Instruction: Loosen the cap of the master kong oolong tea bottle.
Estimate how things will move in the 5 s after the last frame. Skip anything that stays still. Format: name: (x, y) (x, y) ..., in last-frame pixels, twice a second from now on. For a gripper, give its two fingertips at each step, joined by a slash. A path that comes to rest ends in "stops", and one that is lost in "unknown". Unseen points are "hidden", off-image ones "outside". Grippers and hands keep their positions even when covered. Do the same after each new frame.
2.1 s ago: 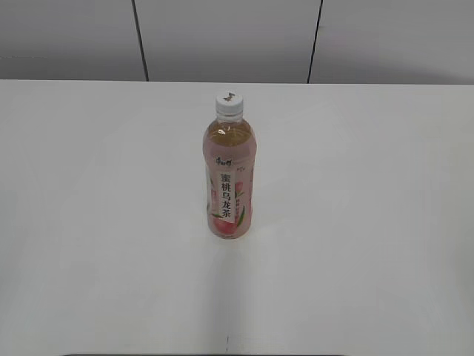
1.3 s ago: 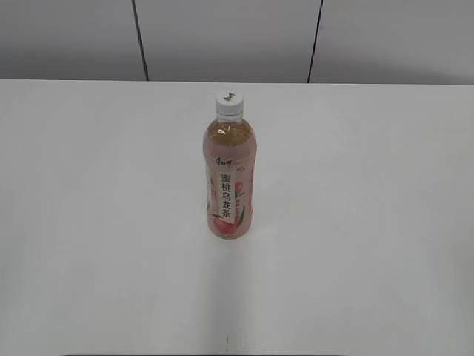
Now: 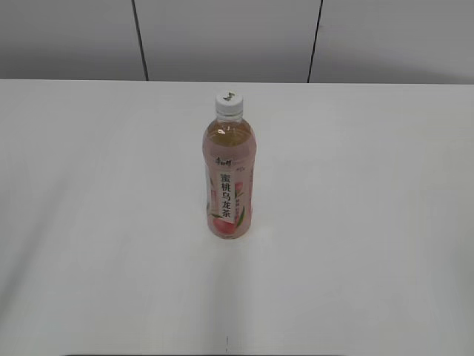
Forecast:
peach oolong tea bottle: (230, 172) (230, 172) (230, 172) (230, 172) (230, 172) (232, 175) (235, 178) (239, 183) (238, 182) (235, 180) (232, 179)
white bottle cap: (230, 103) (230, 103) (230, 103) (230, 103) (230, 103) (233, 106) (237, 111) (246, 121) stops
robot's left gripper: outside outside (71, 128)/(115, 155) (144, 163)/(180, 193) (199, 166)/(229, 192) (238, 141)/(266, 164) (249, 153)/(269, 173) (250, 158)/(268, 181) (249, 155)/(266, 180) (243, 153)/(261, 178) (243, 153)/(261, 178)
robot's right gripper: outside outside outside outside outside outside outside (452, 106)/outside (288, 87)/(331, 107) (244, 85)/(278, 107) (232, 106)/(266, 127)

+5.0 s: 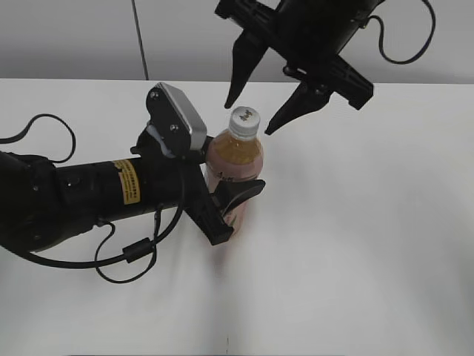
white bottle cap: (244, 121) (246, 122) (246, 122) (246, 122) (247, 123) (251, 124) (256, 124) (259, 126) (250, 124) (243, 122) (243, 121)
robot's right gripper: (232, 106)/(266, 127) (225, 108)/(258, 129) (235, 112)/(260, 128) (236, 113)/(259, 127) (236, 115)/(259, 127) (241, 120)/(264, 123) (253, 122)/(271, 116) (257, 126)/(267, 113) (251, 129)/(251, 112) (242, 130)/(232, 111) (253, 129)/(234, 112)

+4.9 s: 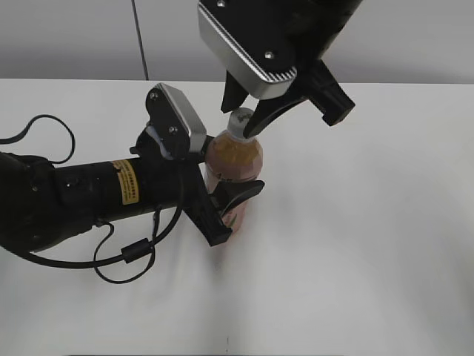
peach oolong tea bottle: (230, 179) (230, 178) (233, 172) (240, 171) (240, 174) (240, 174) (240, 173) (239, 176) (236, 180) (235, 180) (232, 180)
white bottle cap: (242, 122) (246, 120) (248, 110) (253, 109) (255, 113) (255, 113) (254, 111) (254, 115) (253, 121) stops
robot's left gripper: (244, 152)/(261, 178) (244, 151)/(261, 177) (249, 140)/(267, 166) (253, 140)/(271, 168) (254, 145)/(271, 173) (254, 145)/(271, 173) (255, 143)/(272, 171) (252, 149)/(269, 177) stops
robot's right gripper: (252, 130)/(235, 112) (257, 125)/(233, 117) (262, 105)/(241, 98) (271, 93)/(253, 85) (269, 50)/(257, 8) (231, 56)/(273, 63) (216, 72)/(258, 88) (230, 104)/(272, 117) (234, 112)/(270, 122) (233, 121)/(261, 129) (249, 127)/(268, 120)

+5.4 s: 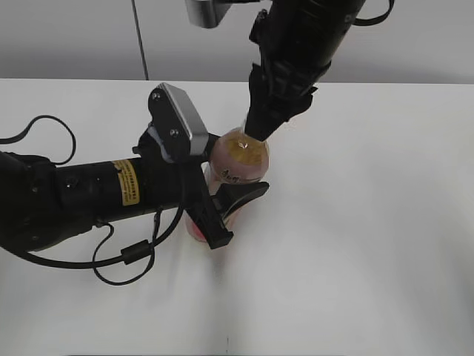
peach oolong tea bottle: (230, 179) (226, 177) (223, 171) (229, 163) (243, 163) (243, 158) (236, 162) (231, 178) (228, 181) stops
white bottle cap: (257, 123) (254, 112) (256, 97) (261, 79) (278, 55) (332, 54) (374, 156) (353, 213) (349, 224) stops
robot's left gripper: (249, 152)/(265, 179) (247, 150)/(264, 177) (241, 143)/(259, 168) (248, 130)/(267, 155) (258, 135)/(275, 163) (260, 124)/(279, 152) (247, 132)/(268, 153) (243, 145)/(263, 164) (237, 151)/(258, 171) (237, 153)/(257, 172) (210, 160)/(235, 183)
robot's right gripper: (260, 132)/(264, 115) (266, 127)/(252, 108) (268, 108)/(248, 93) (273, 93)/(253, 75) (283, 72)/(266, 52) (334, 69)/(336, 50) (363, 167)/(374, 157) (346, 223)/(357, 214) (342, 233)/(355, 223) (332, 237)/(356, 222) (332, 232)/(357, 218)

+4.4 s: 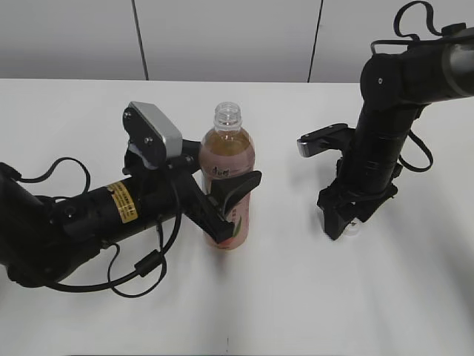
robot's left gripper: (237, 153)/(257, 172) (213, 159)/(238, 182) (174, 145)/(203, 167) (94, 109)/(128, 127) (10, 90)/(53, 104) outside outside outside stops
robot's right gripper: (333, 237)/(356, 222) (332, 236)/(357, 222) (340, 172)/(372, 161) (375, 191)/(412, 182) (382, 181)/(422, 173) (383, 182)/(423, 175) (428, 192)/(469, 183) outside outside stops

